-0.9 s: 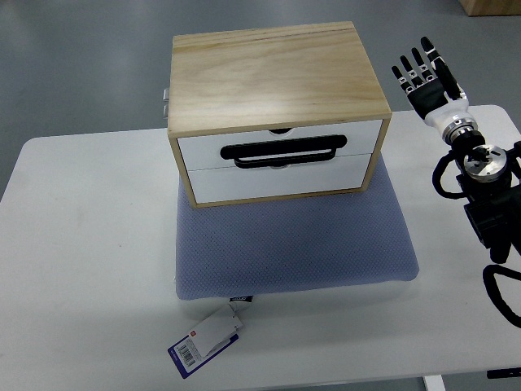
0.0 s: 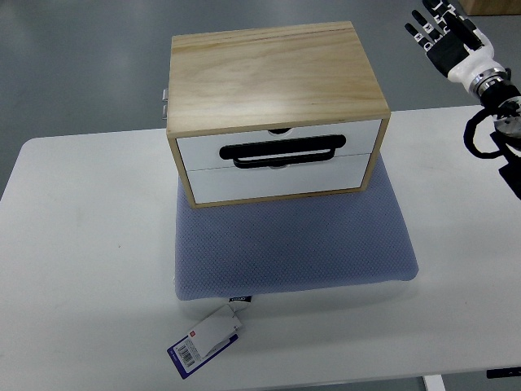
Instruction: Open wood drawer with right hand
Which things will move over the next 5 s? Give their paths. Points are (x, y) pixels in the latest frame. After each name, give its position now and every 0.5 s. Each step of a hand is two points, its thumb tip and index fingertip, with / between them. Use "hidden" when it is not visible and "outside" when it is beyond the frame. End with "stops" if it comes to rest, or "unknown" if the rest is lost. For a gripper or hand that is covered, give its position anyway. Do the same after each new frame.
white-fronted wooden drawer with black handle: (281, 145) (281, 145) (281, 145) (281, 145) (281, 145) (281, 145) (281, 145) (281, 148) (282, 154) (283, 160) (285, 167)
black and white robot hand: (448, 15)/(437, 0) (380, 69)/(353, 35) (312, 124)/(269, 71) (288, 187)/(243, 143) (292, 196)/(255, 149) (295, 197)/(261, 147) (296, 201)/(264, 155) (297, 207)/(263, 164) (300, 218)/(265, 176) (301, 231)/(262, 190) (307, 245)/(263, 206)

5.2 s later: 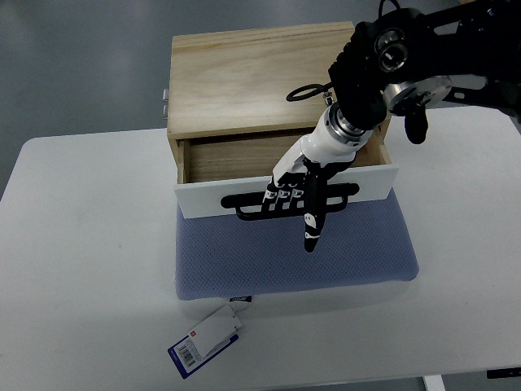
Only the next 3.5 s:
black and white robot hand: (309, 250)/(264, 212) (316, 258)/(267, 220) (321, 264)/(269, 225) (325, 262)/(273, 224) (330, 256)/(279, 217) (329, 231)/(277, 188) (325, 186)/(269, 142) outside

